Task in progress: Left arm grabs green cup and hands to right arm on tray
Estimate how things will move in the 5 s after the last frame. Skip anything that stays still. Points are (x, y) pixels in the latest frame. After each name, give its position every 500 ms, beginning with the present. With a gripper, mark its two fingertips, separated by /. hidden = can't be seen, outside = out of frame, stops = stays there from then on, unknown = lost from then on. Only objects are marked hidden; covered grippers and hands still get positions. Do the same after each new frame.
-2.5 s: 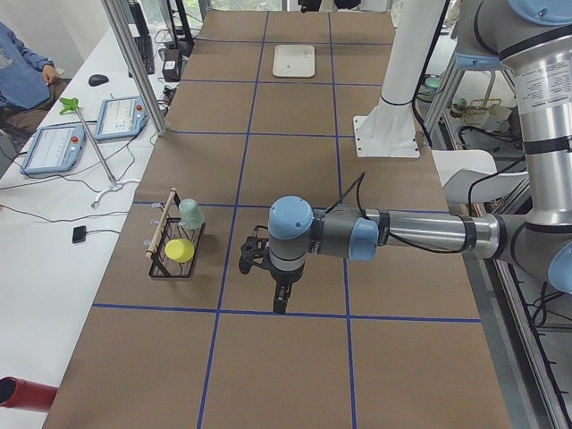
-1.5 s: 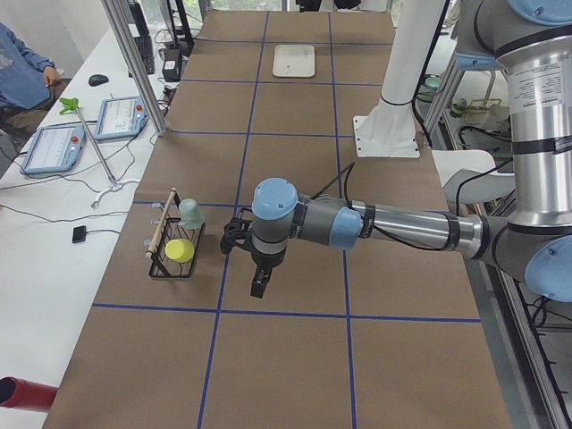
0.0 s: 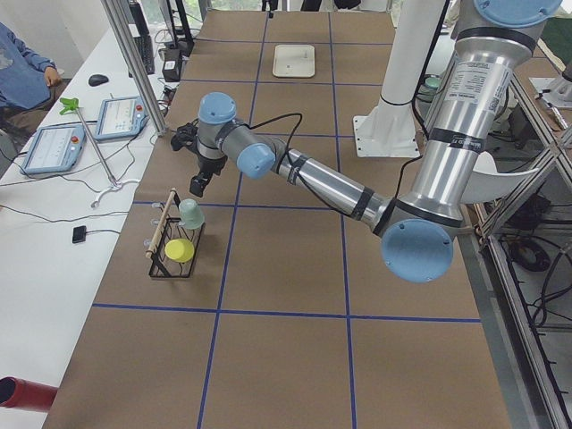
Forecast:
pale green cup: (191, 214) (191, 214) (191, 214) (191, 214) (191, 213) (190, 212) (187, 201) (186, 187) (195, 166) (206, 144) (227, 115)
robot's left gripper: (200, 196)/(216, 176) (186, 197)/(201, 179) (179, 210)/(195, 192) (181, 216)/(196, 199) (184, 218)/(198, 201) (183, 216)/(194, 204) (176, 206)/(188, 193) (177, 189)/(189, 177) (188, 170)/(198, 156) (202, 143)/(209, 127) (219, 113)/(224, 96)
robot's right gripper: (271, 18)/(264, 12) (268, 26)/(261, 20) (268, 27)/(261, 22) (268, 28)/(261, 22) (268, 27)/(261, 22) (268, 27)/(261, 22) (268, 27)/(261, 21) (267, 27)/(261, 21) (266, 28)/(260, 23) (261, 27)/(257, 25) (258, 28)/(255, 32)

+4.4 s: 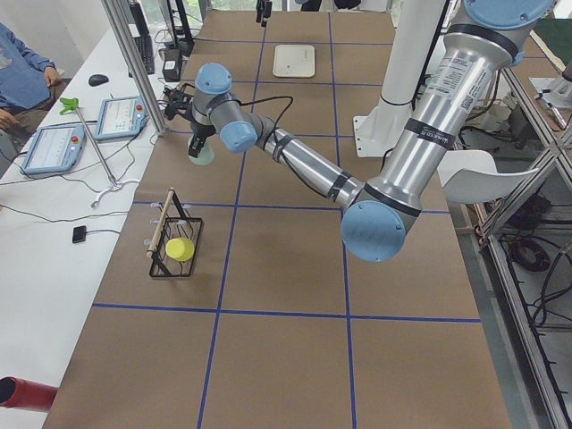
pale green cup: (201, 151) (222, 122) (242, 93) hidden hidden hidden hidden hidden hidden hidden hidden
robot's left gripper: (198, 151)/(205, 136) (214, 120)/(219, 103) (239, 96)/(243, 78) (263, 77)/(267, 57) (285, 56)/(289, 36) (296, 45)/(301, 25) (296, 44)/(301, 24) stops
robot's right gripper: (262, 27)/(257, 24) (259, 28)/(256, 30) (260, 32)/(257, 41) (278, 20)/(271, 38) (290, 5)/(281, 28) outside/(287, 25) (306, 6)/(297, 29) (314, 9)/(304, 30) stops

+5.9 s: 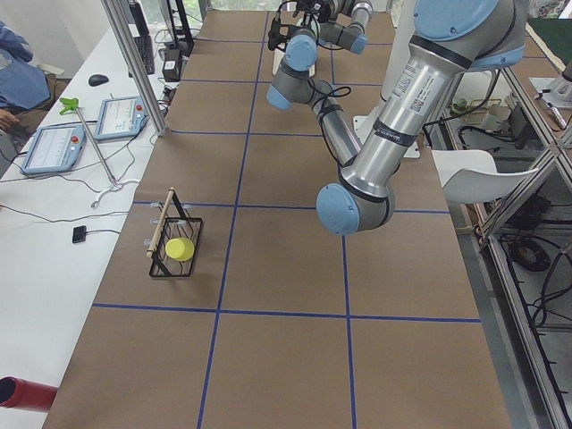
pale green cup: (304, 39) (305, 39) (305, 40) (305, 41) (303, 42) (292, 44) (281, 46) (276, 47) (279, 42) (282, 31) (285, 21)
robot's left gripper: (301, 42)/(306, 22) (303, 42)/(308, 23) (305, 43)/(310, 22) (304, 48)/(310, 20) (302, 51)/(309, 23) (295, 65)/(300, 38) (278, 100)/(283, 75) (256, 135)/(262, 113) (234, 192)/(246, 172) (224, 248)/(239, 227) (239, 296)/(248, 267)
robot's right gripper: (311, 12)/(304, 28) (310, 14)/(304, 27) (307, 18)/(306, 21) (306, 18)/(306, 19) (296, 26)/(295, 27) (279, 39)/(279, 40) (273, 45)/(273, 46) (272, 48)/(272, 47) (277, 42)/(277, 41) (279, 28)/(279, 27) (284, 19)/(283, 19)

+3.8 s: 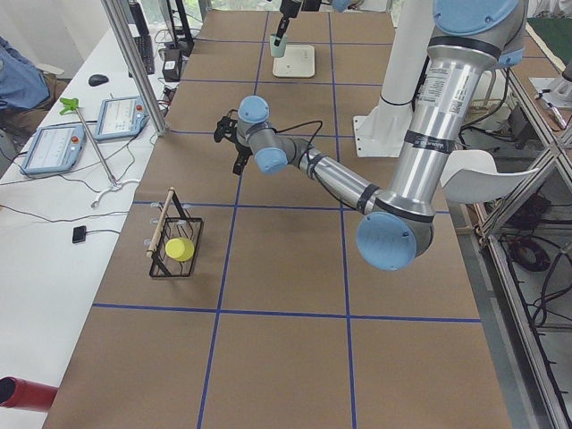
pale green cup: (278, 46) (281, 35) (284, 25) (287, 20) (290, 31) (290, 45) (290, 52) stops
robot's left gripper: (240, 168)/(249, 148) (227, 229)/(241, 209) (232, 283)/(244, 256) (249, 307)/(256, 277) (257, 304)/(264, 273) (258, 301)/(265, 270) (257, 300)/(264, 269) (256, 299)/(263, 269) (256, 300)/(263, 269) (258, 301)/(264, 270) (259, 304)/(266, 273)
robot's right gripper: (275, 46)/(275, 46) (278, 33)/(278, 33) (282, 21)/(282, 20) (287, 21)/(287, 20) (289, 33)/(289, 32) (290, 48)/(290, 47) (288, 55)/(288, 54) (284, 56)/(283, 48) (283, 40)/(281, 32) (285, 21)/(281, 11) (297, 4)/outside

